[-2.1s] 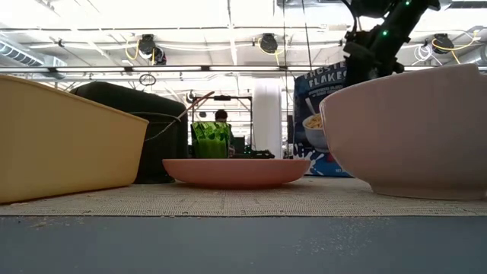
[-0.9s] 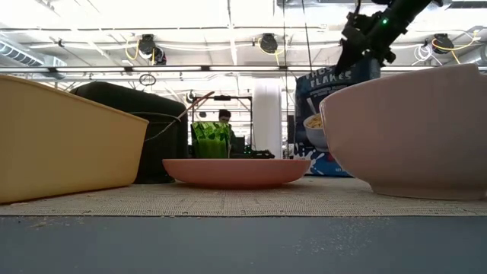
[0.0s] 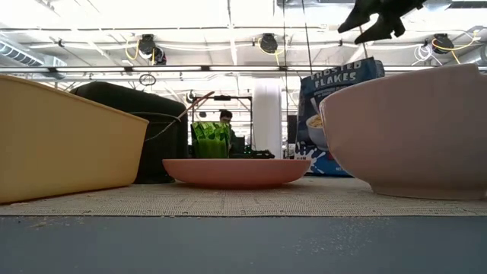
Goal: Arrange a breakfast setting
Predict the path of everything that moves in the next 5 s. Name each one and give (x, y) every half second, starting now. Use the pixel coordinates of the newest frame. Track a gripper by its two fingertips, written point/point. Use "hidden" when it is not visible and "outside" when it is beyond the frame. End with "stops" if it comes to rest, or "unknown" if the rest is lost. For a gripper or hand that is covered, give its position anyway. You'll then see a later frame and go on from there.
robot's left gripper: outside outside (187, 24)/(201, 17) (164, 56)/(175, 56) (152, 80)/(163, 81) (147, 89)/(158, 91) (152, 89)/(163, 91) (155, 89)/(167, 89) (158, 89)/(164, 90) (160, 90)/(163, 90) (163, 81)/(166, 81)
robot's right gripper: (339, 33)/(355, 43) (334, 7)/(338, 30) outside/(327, 24) outside/(321, 25) outside/(323, 28) stops

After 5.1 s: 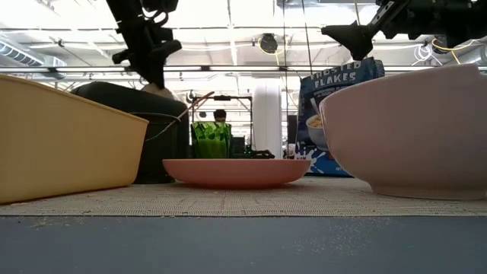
black toaster: (129, 132) (137, 132) stops
bagel half: (157, 101) (163, 91) (174, 72) (204, 37) (226, 44) (233, 94) (234, 125) (237, 133) (238, 137) (239, 145) hidden
robot's left gripper: (164, 79)/(167, 79) (170, 68)/(173, 67) (171, 49)/(174, 48) (203, 8)/(205, 4) (231, 23)/(233, 17) (241, 69)/(243, 65) (243, 90)/(246, 86) (244, 104)/(247, 101) (246, 105)/(249, 102) (246, 105)/(249, 102) (244, 108)/(252, 101)

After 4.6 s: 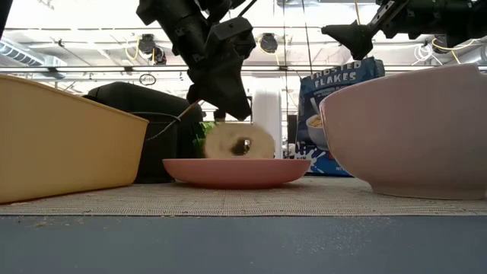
robot's left gripper: (246, 106)/(250, 102) (244, 109)/(252, 101) (242, 83)/(249, 68) (145, 54)/(151, 34) (65, 45)/(59, 23) (89, 42)/(86, 19) (102, 45)/(100, 22) (98, 50)/(91, 8) (78, 60)/(72, 29) (46, 84)/(23, 66) (32, 112)/outside

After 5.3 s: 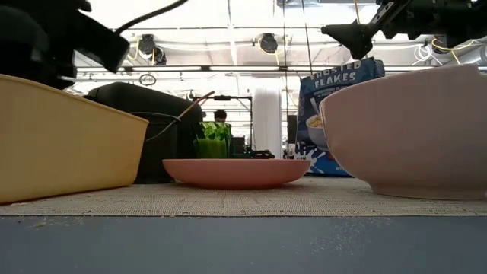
robot's left gripper: (34, 120)/(1, 123) (38, 121)/(19, 125) (34, 121)/(24, 123) (37, 122)/(31, 123) (39, 122)/(34, 123) (36, 114)/(30, 115) (40, 108)/(36, 108) (50, 110)/(47, 110) (21, 103)/(17, 105) (33, 106)/(28, 108) (38, 106)/(25, 110)

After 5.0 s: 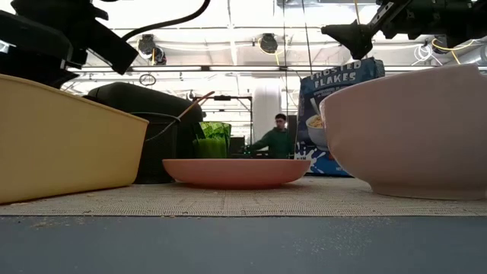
robot's left gripper: (37, 105)/(24, 110) (56, 116)/(47, 122) (71, 128)/(61, 134) (76, 127)/(45, 132) (75, 125)/(40, 130) (98, 130)/(66, 135) (111, 133)/(82, 137) (99, 135)/(72, 135) (90, 135)/(66, 134) (84, 135)/(63, 133) (89, 128)/(95, 122)

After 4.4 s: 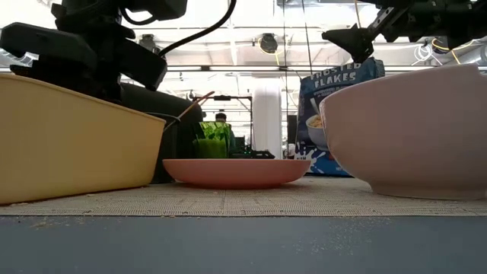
yellow plastic bin: (74, 141) (74, 141) (74, 141) (82, 139) stops
pink plate: (237, 172) (237, 172) (237, 172) (244, 172) stops
robot's left gripper: (87, 135)/(60, 133) (86, 133)/(86, 130) (103, 122)/(125, 118) (135, 122)/(159, 110) (129, 124)/(152, 114) (121, 132)/(143, 125) (115, 139)/(133, 135) (117, 138)/(130, 135) (120, 120)/(133, 113) (130, 76)/(144, 58) (124, 82)/(138, 64)

